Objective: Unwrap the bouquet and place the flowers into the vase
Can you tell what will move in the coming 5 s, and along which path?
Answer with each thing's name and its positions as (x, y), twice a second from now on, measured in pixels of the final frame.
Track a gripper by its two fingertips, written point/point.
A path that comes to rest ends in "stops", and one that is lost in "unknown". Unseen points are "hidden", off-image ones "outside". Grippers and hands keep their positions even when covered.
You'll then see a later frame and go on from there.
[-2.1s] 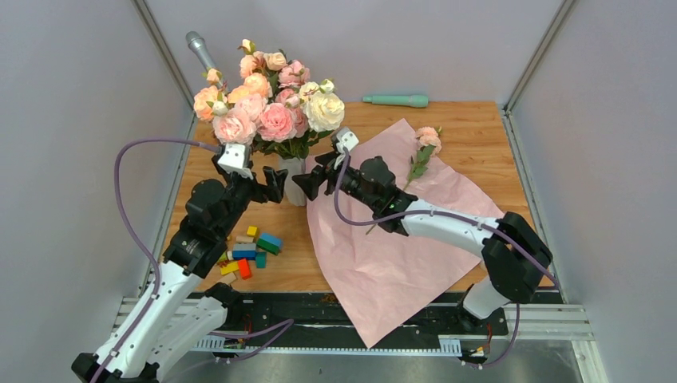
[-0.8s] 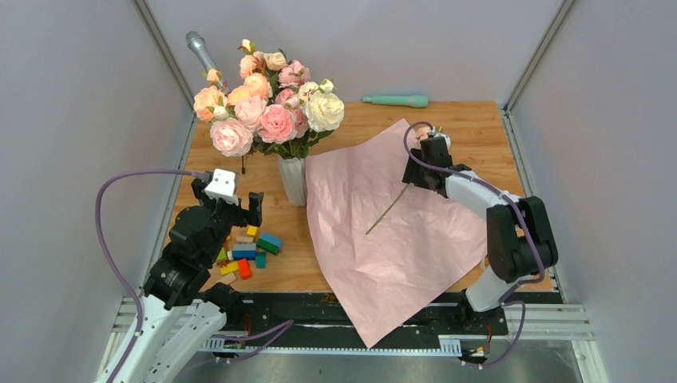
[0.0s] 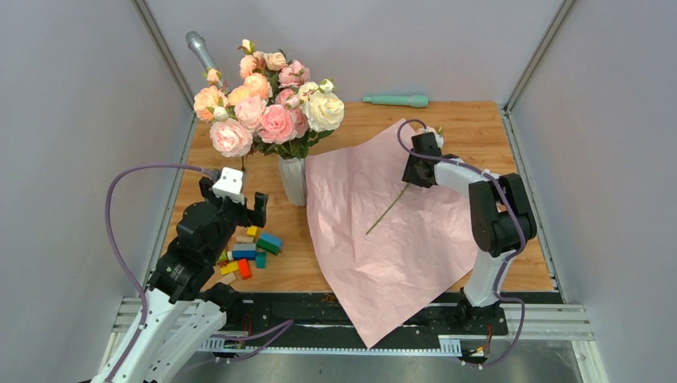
peach rose stem: (414, 168) (414, 168) (415, 170) (419, 154) (412, 128) (375, 120) (312, 143) (303, 141) (301, 139) (288, 139) (254, 138)
robot's left gripper: (233, 185)/(267, 195) (234, 185)/(268, 195) (237, 185)/(270, 195) (259, 189)/(288, 202) (278, 183)/(302, 197) (306, 161)/(325, 181) (320, 151)/(336, 174) (331, 162)/(332, 164) (329, 162)/(329, 162) (312, 160)/(312, 160) (279, 149)/(279, 149)
robot's right gripper: (408, 180)/(418, 182) (409, 181)/(413, 182) (413, 184)/(414, 184) (418, 172)/(419, 172) (411, 161)/(413, 161) (372, 169)/(373, 168) (335, 188)/(336, 187) (329, 187)/(329, 185) (328, 185)/(330, 181) (336, 186)/(359, 159) (374, 170)/(406, 154)

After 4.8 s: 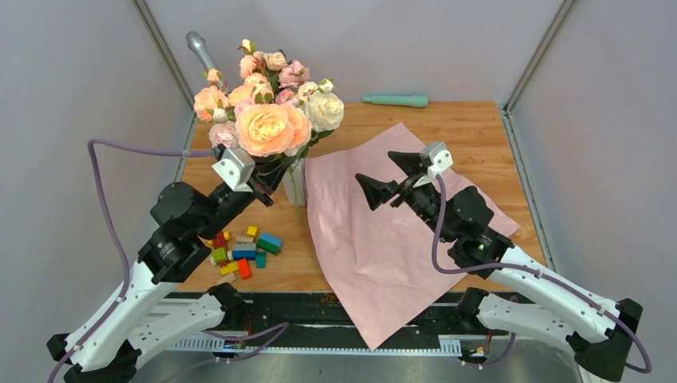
peach rose stem: (275, 138) (228, 140) (215, 133) (220, 131) (224, 135) (229, 139) (230, 142) (226, 145) (237, 144) stops
robot's left gripper: (296, 153)/(296, 153) (261, 139)/(261, 139) (250, 122)/(250, 122) (252, 117)/(252, 117) (255, 122)/(255, 122) (259, 126)/(259, 126) (257, 131)/(257, 131) (253, 134)/(253, 134) (262, 138)/(262, 138) stops
robot's right gripper: (358, 174)/(389, 152) (377, 172)/(410, 159) (369, 178)/(399, 164) (369, 181)/(399, 167) (371, 181)/(401, 167) (372, 182)/(401, 167) (367, 184)/(396, 169) (324, 186)/(346, 166) (294, 180)/(312, 157) (286, 174)/(303, 150) (281, 171)/(296, 149)

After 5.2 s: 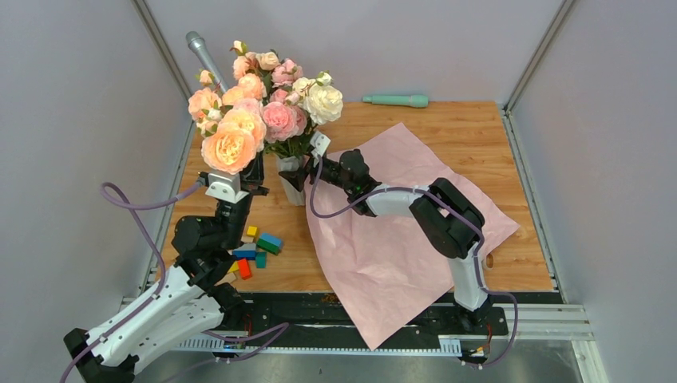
peach rose stem: (239, 144) (244, 140) (260, 143) (271, 148) (273, 150) (268, 157) (264, 166) (246, 163) (228, 144) stops
pink, peach and cream bouquet: (266, 104) (270, 104) (275, 106) stops
robot's left gripper: (264, 139)/(264, 139) (268, 137)/(268, 137) (287, 149)/(287, 149) (291, 151)/(291, 151) (280, 157)/(292, 160) (252, 165)/(287, 172) (223, 181)/(258, 180) (207, 188)/(243, 183) (205, 188)/(241, 184) (212, 183)/(249, 182) (213, 183)/(250, 183)
robot's right gripper: (281, 171)/(295, 149) (283, 172)/(298, 150) (285, 173)/(300, 151) (285, 173)/(299, 151) (284, 172)/(299, 151) (284, 172)/(299, 151) (283, 173)/(299, 151) (288, 183)/(306, 159) (291, 185)/(310, 160) (296, 189)/(315, 165) (310, 176)/(334, 152)

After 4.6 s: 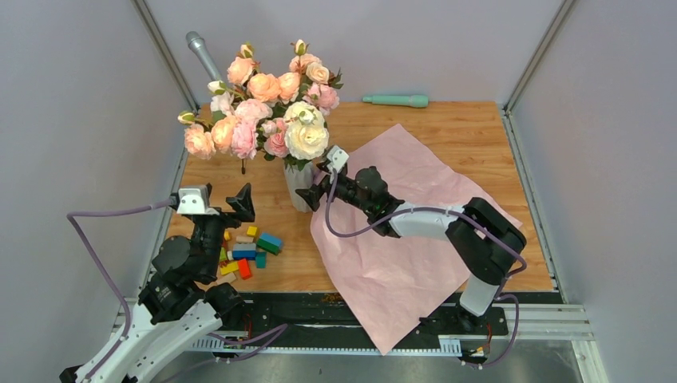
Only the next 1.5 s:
robot's left gripper: (213, 183)/(249, 182) (212, 183)/(249, 183) (198, 191)/(236, 189) (185, 199)/(224, 193)
robot's right gripper: (297, 189)/(316, 165) (313, 174)/(338, 152) (416, 168)/(451, 168) (448, 172)/(486, 178)

